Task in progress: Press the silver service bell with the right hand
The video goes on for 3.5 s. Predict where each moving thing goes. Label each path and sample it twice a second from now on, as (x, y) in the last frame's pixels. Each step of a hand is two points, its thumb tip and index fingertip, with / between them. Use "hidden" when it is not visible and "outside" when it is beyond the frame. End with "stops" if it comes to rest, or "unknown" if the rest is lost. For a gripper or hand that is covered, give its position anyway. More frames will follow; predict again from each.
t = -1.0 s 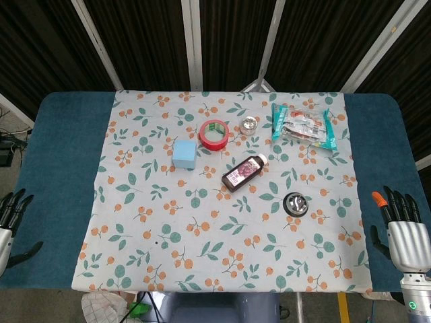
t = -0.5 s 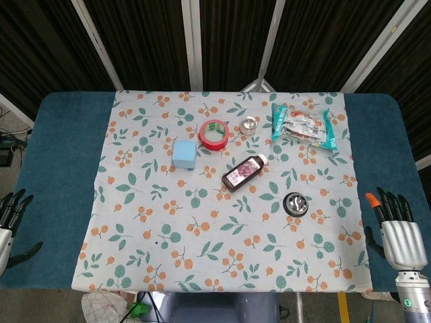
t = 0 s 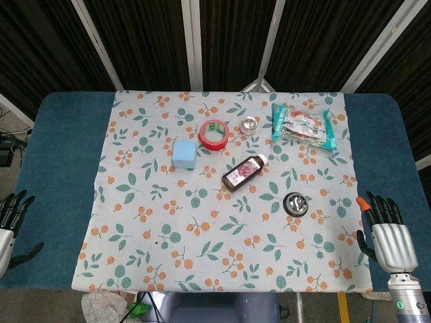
right robot hand: (359, 231)/(358, 199) (325, 216)/(317, 189) (299, 204)/(293, 182) (289, 203)/(282, 180) (287, 207)/(279, 183) (287, 202)/(278, 178) (312, 209)/(303, 181) (343, 227)/(331, 196)

